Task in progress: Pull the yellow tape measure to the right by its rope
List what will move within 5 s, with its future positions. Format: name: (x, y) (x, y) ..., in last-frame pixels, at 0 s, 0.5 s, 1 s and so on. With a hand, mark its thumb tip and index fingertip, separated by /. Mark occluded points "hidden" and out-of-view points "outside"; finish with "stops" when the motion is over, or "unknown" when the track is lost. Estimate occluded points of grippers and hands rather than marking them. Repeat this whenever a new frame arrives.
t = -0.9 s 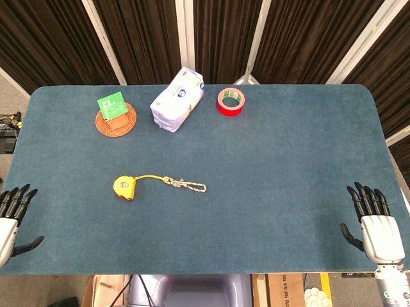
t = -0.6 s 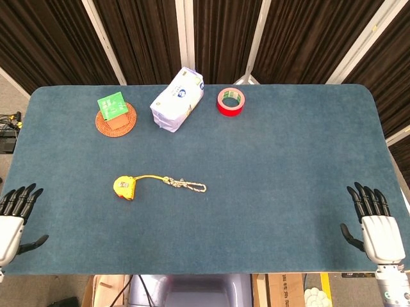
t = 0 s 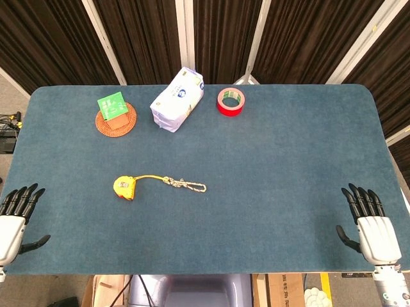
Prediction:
right robot hand: (338, 226)/(342, 189) (310, 207)/(307, 174) (249, 192)/(242, 170) (215, 190)/(208, 176) (205, 194)/(201, 183) (204, 196)/(201, 187) (203, 196)/(200, 187) (201, 196)/(199, 187) (201, 192)/(201, 188) (203, 192)/(203, 188) (206, 190)/(206, 186)

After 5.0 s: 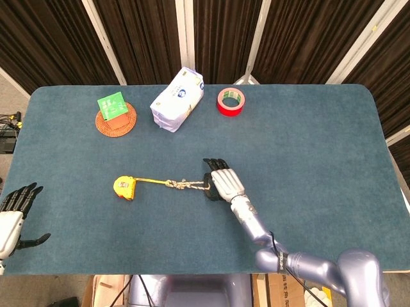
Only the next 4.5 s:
yellow tape measure: (126, 187) (135, 187) (155, 187) (178, 185) (203, 182) (229, 178) (251, 173) (265, 171) stops
braided rope loop: (187, 185) (200, 183) (220, 177) (243, 169) (266, 162) (292, 155) (315, 151) (323, 154) (321, 159) (322, 160)
right robot hand: (206, 190)/(206, 186) (221, 185)/(221, 181) (241, 177)/(242, 173) (263, 168)/(263, 164) (286, 159)/(287, 155) (312, 152)/(314, 148) (335, 146)/(338, 143) (345, 146)/(350, 136) (331, 158)/(341, 133) (322, 196)/(329, 161)

